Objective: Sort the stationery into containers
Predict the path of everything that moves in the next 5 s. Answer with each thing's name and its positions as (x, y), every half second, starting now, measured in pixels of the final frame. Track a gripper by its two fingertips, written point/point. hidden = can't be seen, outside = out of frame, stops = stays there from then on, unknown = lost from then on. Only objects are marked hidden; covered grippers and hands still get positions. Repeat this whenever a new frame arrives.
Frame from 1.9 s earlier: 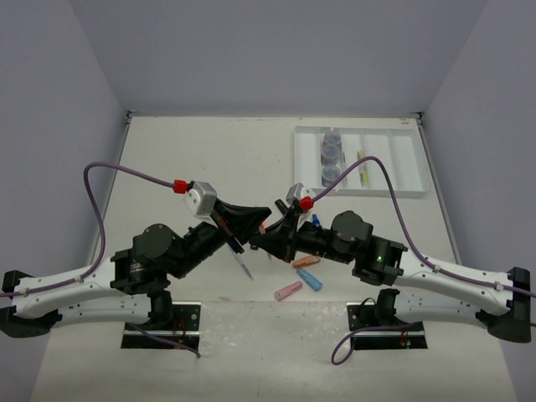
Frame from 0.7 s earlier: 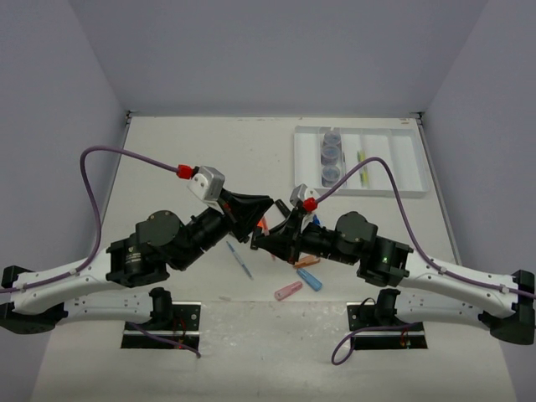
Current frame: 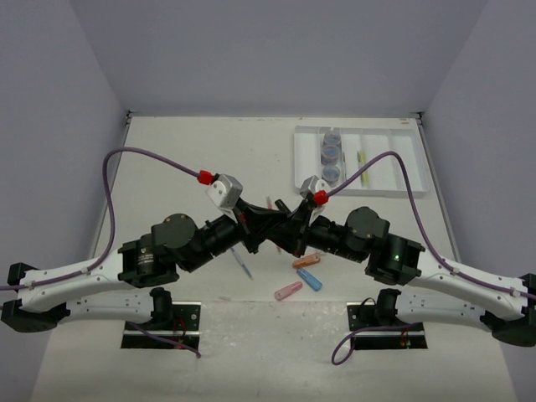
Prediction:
orange pen: (274, 224) (273, 220) (271, 226) (273, 229) (275, 228) (277, 226) (278, 219) (279, 220) (278, 218) (275, 223) (282, 215)
robot's left gripper: (285, 211)/(285, 211) (281, 212)/(281, 212) (252, 186)/(264, 194) (264, 188)/(273, 192) (281, 199)/(283, 201) (283, 200)/(285, 201) (286, 185)/(287, 186) (270, 200)/(285, 210) (262, 183)/(275, 190) (276, 187)/(279, 189) (290, 205)/(290, 205)
robot's right gripper: (260, 230)/(261, 228) (260, 223)/(261, 221) (260, 231)/(261, 229) (261, 232)/(262, 231) (262, 232)/(263, 231) (263, 230)/(264, 228) (265, 210)/(266, 208) (267, 223)/(268, 221) (264, 222)/(265, 220) (261, 229)/(262, 227) (265, 220)/(267, 218)

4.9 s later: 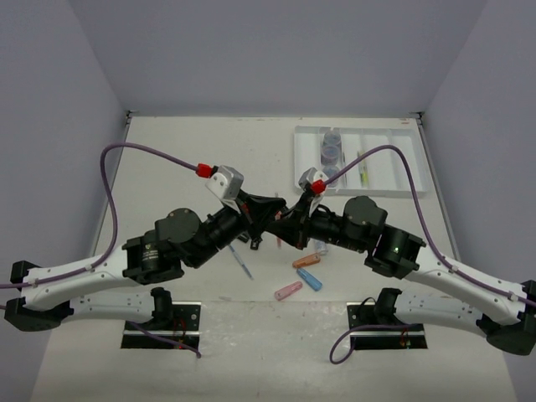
orange pen: (278, 220) (300, 196) (345, 175) (349, 169) stops
blue pen: (240, 260) (240, 260) (240, 260) (240, 260) (240, 260) (240, 260) (240, 260) (247, 257) (312, 221) (328, 220) (328, 223)
robot's left gripper: (285, 200)/(285, 200) (266, 196)/(278, 202) (208, 200)/(242, 206) (203, 214)/(237, 223) (200, 233)/(234, 232) (172, 233)/(201, 225) (169, 230)/(199, 225) (171, 230)/(201, 226) (208, 255)/(239, 258) (220, 272)/(240, 278) (208, 283)/(225, 280)
robot's right gripper: (264, 224)/(265, 223) (280, 201)/(281, 200) (357, 164)/(359, 165) (353, 162)/(363, 161) (278, 199)/(292, 195) (240, 253)/(252, 246) (238, 259)/(246, 254) (244, 260)/(244, 260) (324, 210)/(325, 210) (329, 221)/(329, 221) (329, 223)/(329, 223)

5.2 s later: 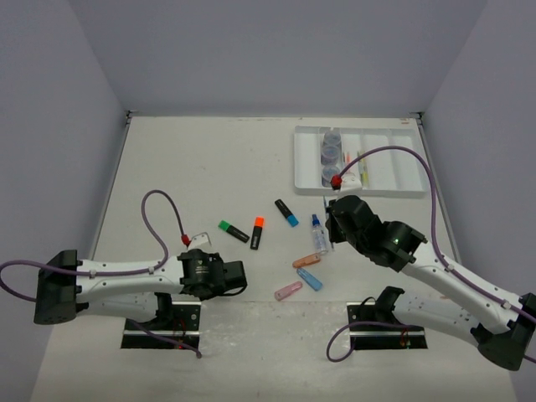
blue pen: (328, 223) (326, 224) (325, 226) (323, 227) (322, 227) (317, 230) (296, 246) (276, 257) (274, 245) (275, 242) (276, 240)
clear pen cap: (224, 298) hidden hidden hidden hidden hidden hidden (259, 196) (269, 201) (272, 203) (274, 205)
robot's left gripper: (211, 289)/(222, 284) (218, 295)/(229, 290) (221, 296)/(230, 291) (220, 297)/(229, 293) (223, 296)/(227, 294) (227, 291)/(227, 291) (252, 219)/(252, 219) (264, 199)/(264, 199) (271, 203)/(271, 203) stops
robot's right gripper: (328, 222)/(329, 222) (326, 224)/(327, 223) (325, 224)/(325, 224) (323, 226)/(324, 226) (322, 226)/(323, 226) (321, 227)/(322, 226) (292, 246)/(292, 245) (273, 256)/(273, 255) (273, 245)/(273, 244) (274, 244)/(274, 244) (276, 240)/(276, 240)

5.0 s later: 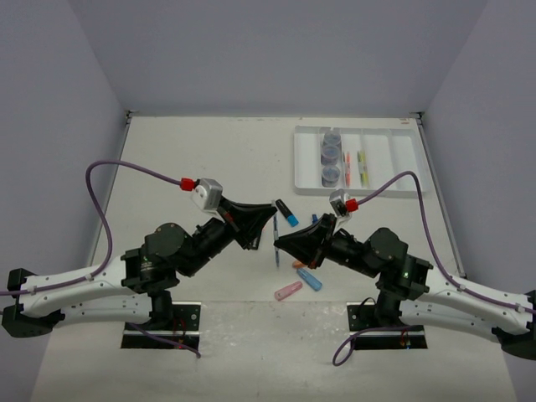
blue pen: (276, 240) (279, 232) (276, 226) (271, 232) (270, 232) (270, 232) (270, 232) (270, 235) (267, 231) (273, 212) (293, 181)
clear pen cap: (274, 205) (278, 205) (272, 201) (265, 209) (265, 209) (265, 209) (265, 209) hidden hidden hidden (293, 157)
robot's left gripper: (274, 206)/(274, 206) (280, 208)/(280, 208) (277, 211)/(281, 214) (276, 223)/(277, 224) (275, 223)/(275, 224) (270, 210)/(283, 229) (265, 197)/(279, 215) (269, 201)/(272, 204) (274, 204)/(274, 204) (271, 205)/(271, 205) (228, 200)/(253, 202)
robot's right gripper: (276, 240)/(276, 240) (279, 233)/(279, 233) (275, 228)/(275, 227) (264, 235)/(266, 231) (258, 240)/(258, 238) (262, 239)/(262, 237) (261, 239)/(261, 237) (259, 243)/(260, 241) (260, 240)/(261, 237) (252, 230)/(253, 228) (280, 187)/(282, 186)

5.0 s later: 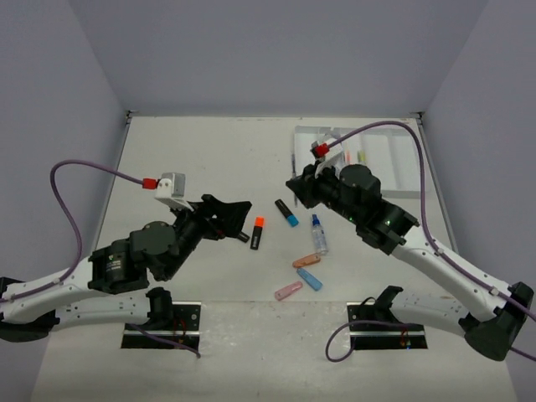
blue pen: (294, 179) (321, 176) (347, 172) hidden (348, 171) stops
clear pen cap: (293, 157) (318, 158) (343, 160) hidden (344, 157) (344, 157) hidden hidden hidden (344, 157) (344, 157)
black highlighter with blue cap: (286, 213) (286, 213) (286, 213) (286, 213) (286, 213) (283, 215) (289, 203) (299, 182) (307, 166) stops
robot's left gripper: (221, 200)/(248, 201) (186, 211)/(220, 213) (183, 216)/(216, 219) (175, 227)/(209, 228) (173, 229)/(206, 230) stops
robot's right gripper: (287, 182)/(289, 181) (348, 148)/(350, 148) (348, 158)/(362, 158) (294, 173)/(311, 170) (283, 212)/(296, 207) (283, 215)/(287, 213) (284, 166)/(290, 164) (301, 154)/(315, 153) (271, 181)/(289, 179) (244, 226)/(264, 225) (254, 229)/(261, 229)

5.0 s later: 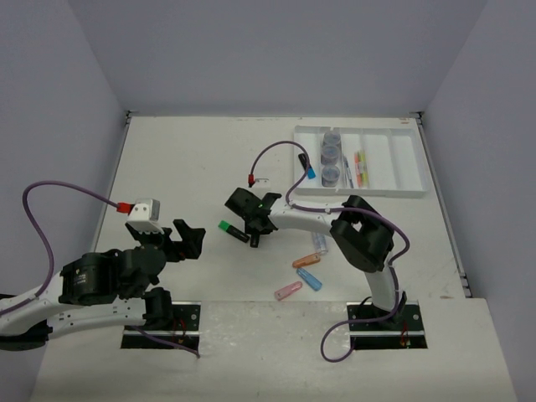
black highlighter with orange cap: (256, 231) (261, 225) (271, 214) (295, 192) (314, 174) (314, 173) (314, 173) (314, 173) (314, 173) hidden (315, 173)
black highlighter with green cap: (234, 231) (234, 231) (234, 231) (234, 231) (234, 231) (233, 232) (240, 227) (276, 194) (315, 159) hidden (307, 172)
robot's right gripper: (254, 229)/(261, 229) (252, 230)/(264, 230) (271, 213)/(277, 213) (307, 155)/(314, 154) (280, 173)/(302, 166) (222, 237)/(240, 219) (230, 233)/(234, 228) (296, 160)/(302, 159) (304, 157)/(324, 155) (316, 206)/(345, 205) (313, 239)/(326, 238)

